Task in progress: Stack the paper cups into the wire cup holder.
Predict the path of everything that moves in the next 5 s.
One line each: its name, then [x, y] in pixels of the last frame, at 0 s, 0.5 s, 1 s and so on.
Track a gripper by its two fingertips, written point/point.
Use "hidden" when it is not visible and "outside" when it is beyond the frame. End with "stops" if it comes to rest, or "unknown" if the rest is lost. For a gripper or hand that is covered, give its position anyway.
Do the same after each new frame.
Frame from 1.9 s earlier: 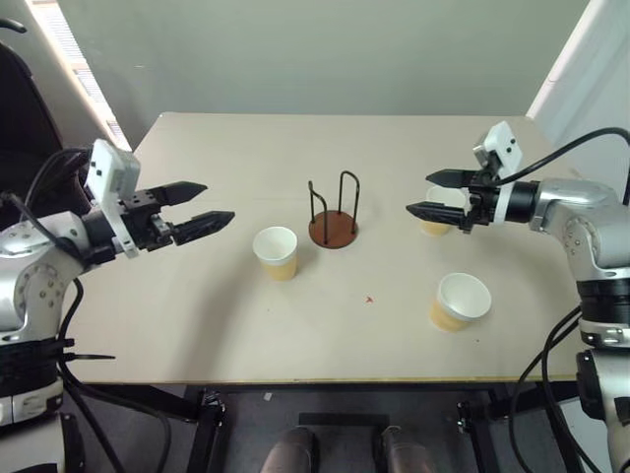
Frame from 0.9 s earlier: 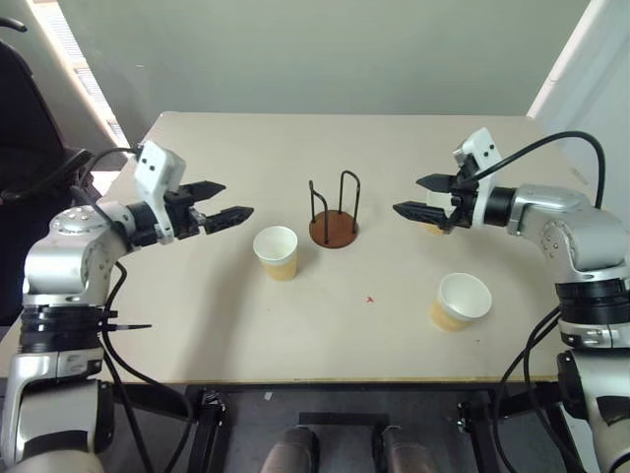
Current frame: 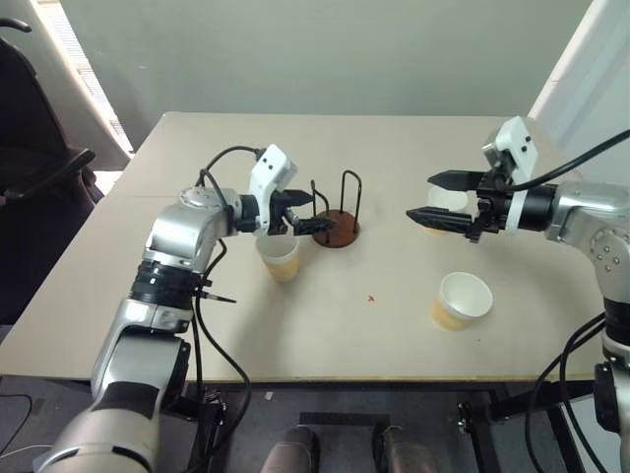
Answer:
wire cup holder with wooden base: [334, 214] [336, 214] [338, 214] [344, 216] [367, 260] [377, 273] stops
left gripper: [315, 198]/[337, 223] [328, 201]/[343, 218] [342, 204]/[349, 214] [355, 209]/[357, 212] [373, 252]/[375, 256] [386, 267]/[386, 275] [360, 244]/[363, 267] [322, 208]/[330, 242] [286, 195]/[299, 228] [273, 193]/[288, 226] [277, 193]/[288, 227]
right gripper: [427, 179]/[406, 212] [430, 184]/[409, 216] [434, 188]/[412, 221] [438, 193]/[416, 226] [471, 205]/[452, 243] [473, 208]/[455, 248] [469, 197]/[451, 237] [466, 179]/[447, 218] [455, 191]/[442, 229] [447, 199]/[437, 233] [440, 200]/[432, 224]

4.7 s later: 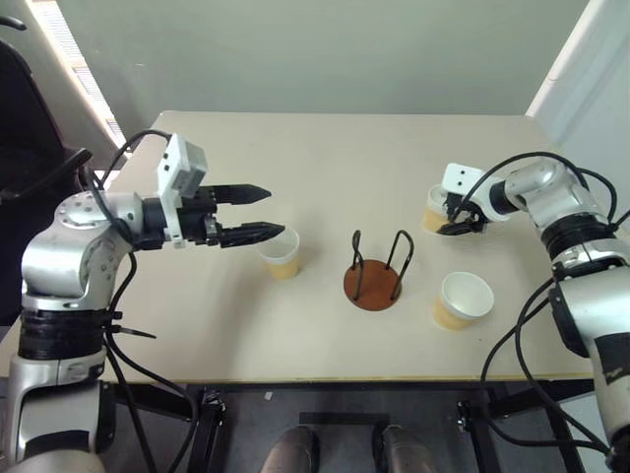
yellow and white paper cup: [445, 210] [435, 197] [425, 185] [402, 205] [381, 246] [373, 263] stops
yellow and white paper cup: [277, 252] [277, 252] [277, 252] [277, 252] [277, 252] [277, 252] [277, 252] [277, 252] [279, 249] [293, 227] [323, 187]
left gripper: [272, 194]/[285, 228] [281, 191]/[290, 227] [290, 189]/[294, 226] [301, 192]/[304, 229] [303, 193]/[305, 230] [299, 204]/[300, 245] [291, 224]/[289, 268] [280, 236]/[276, 279] [283, 244]/[280, 277] [298, 243]/[298, 248] [323, 206]/[326, 211]
right gripper: [444, 204]/[435, 232] [437, 198]/[429, 219] [430, 191]/[423, 206] [408, 214]/[403, 227] [386, 231]/[391, 250] [379, 208]/[385, 240] [379, 178]/[379, 220] [381, 180]/[381, 219] [388, 181]/[386, 219] [406, 189]/[407, 228] [438, 201]/[439, 243]

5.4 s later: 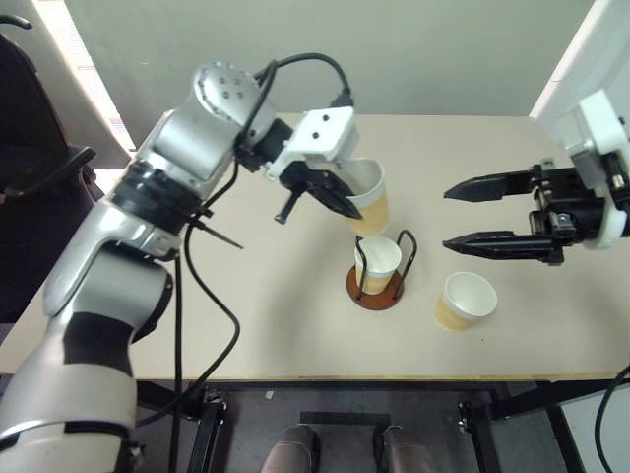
yellow and white paper cup: [362, 196] [380, 217] [388, 238] [391, 258] [388, 259] stops
yellow and white paper cup: [467, 301] [473, 304] [478, 307] [478, 307] [478, 307] [478, 307] [481, 280] [484, 245] [474, 197] [440, 213] [406, 229]
left gripper: [358, 212]/[362, 218] [376, 231]/[377, 237] [383, 250]/[383, 257] [398, 243]/[371, 273] [387, 172]/[371, 223] [333, 194]/[324, 239] [323, 195]/[314, 241] [313, 193]/[304, 241] [308, 191]/[299, 240] [309, 189]/[300, 239] [311, 187]/[302, 237]
right gripper: [443, 195]/[442, 243] [469, 195]/[465, 244] [495, 192]/[489, 243] [498, 197]/[491, 247] [476, 221]/[464, 264] [466, 283]/[458, 325] [476, 269]/[469, 301] [482, 248]/[475, 266] [477, 211]/[469, 224] [444, 226]/[439, 238] [412, 241]/[409, 252]

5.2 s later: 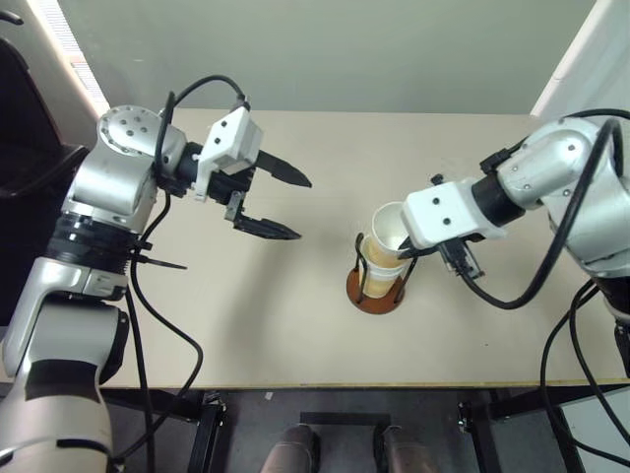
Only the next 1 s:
yellow and white paper cup: [392, 236] [392, 246] [388, 252]
left gripper: [312, 186]/[302, 236] [305, 186]/[296, 236] [289, 185]/[282, 235]
right gripper: [399, 247]/[397, 258] [425, 210]/[420, 233] [457, 173]/[444, 208]

